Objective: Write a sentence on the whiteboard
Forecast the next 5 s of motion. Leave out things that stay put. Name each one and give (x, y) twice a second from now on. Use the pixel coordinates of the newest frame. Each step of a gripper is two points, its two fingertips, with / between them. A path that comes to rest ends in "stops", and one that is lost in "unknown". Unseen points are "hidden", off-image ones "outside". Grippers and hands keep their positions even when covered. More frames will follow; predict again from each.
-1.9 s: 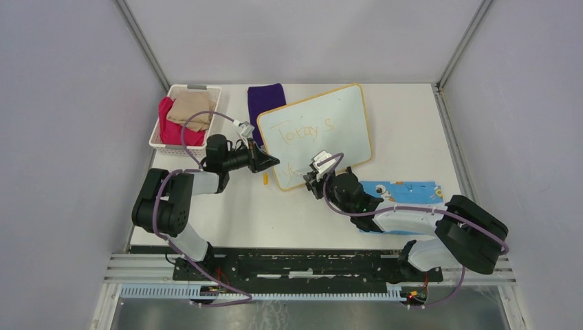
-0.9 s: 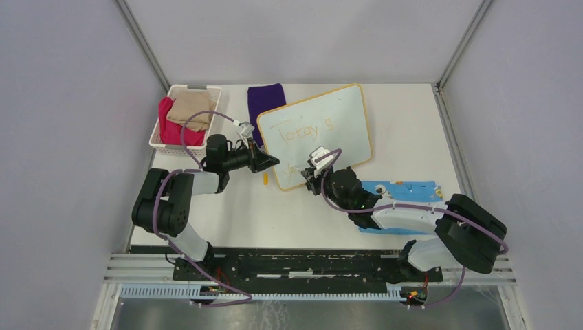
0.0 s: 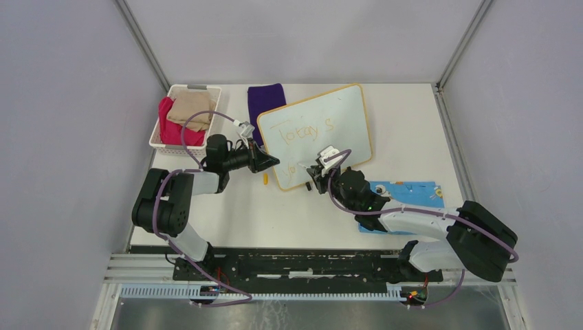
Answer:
robot's right gripper: (309, 168)/(311, 166) (308, 170)/(310, 168) (310, 173)/(312, 172) (314, 172)/(316, 171) (312, 165)/(315, 163) (314, 168)/(316, 167) (318, 171)/(321, 169) (316, 163)/(318, 162) (317, 165)/(319, 164) (321, 171)/(323, 169) (317, 164)/(320, 163)

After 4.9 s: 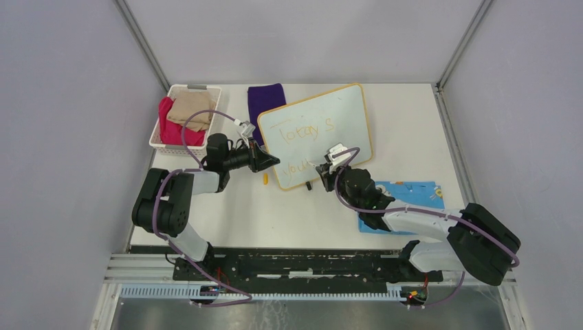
white marker pen: (320, 168) (326, 165) (332, 162) (337, 161) (335, 161) (332, 161) (333, 161) (336, 162) (335, 151) (336, 154) (340, 164)
robot's right gripper: (318, 166)/(320, 165) (319, 161)/(321, 160) (326, 158)/(328, 157) (336, 159)/(339, 158) (336, 159)/(338, 158) (332, 155)/(334, 154) (334, 165)/(336, 164) (335, 159)/(338, 158) (334, 147)/(336, 146) (335, 151)/(337, 150) (339, 162)/(342, 162)

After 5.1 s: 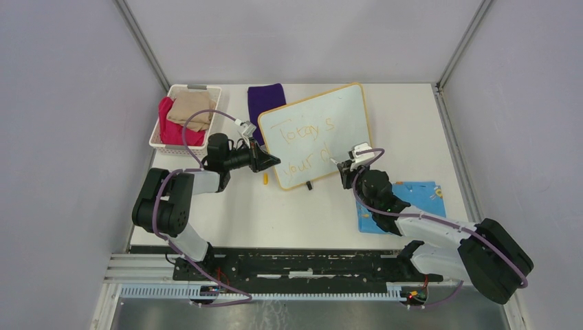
white marker pen: (341, 165) (342, 161) (344, 153) (344, 153) (343, 152) (342, 158) (345, 160) (345, 155) stops
robot's right gripper: (339, 163)/(342, 162) (342, 160)/(345, 159) (343, 151)/(346, 150) (343, 152)/(346, 151) (342, 150)/(345, 150) (341, 157)/(343, 156) (344, 159)/(347, 158) (344, 151)/(346, 150) (344, 151)/(346, 150) (346, 158)/(348, 157) (347, 152)/(349, 152)

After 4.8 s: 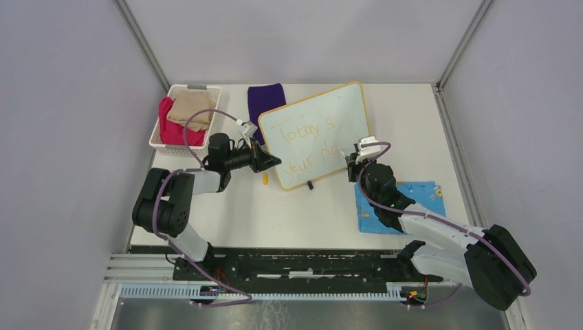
white marker pen: (349, 158) (349, 156) (350, 155) (352, 155) (354, 150) (354, 147) (355, 153) (352, 160) (340, 168) (362, 159) (361, 159)
robot's right gripper: (348, 156)/(350, 155) (346, 150)/(349, 150) (348, 152)/(350, 151) (351, 156)/(353, 155) (355, 145)/(357, 144) (352, 145)/(355, 145) (352, 148)/(355, 148) (351, 158)/(353, 157) (337, 165)/(339, 165) (361, 155)/(363, 154) (362, 157)/(364, 157)

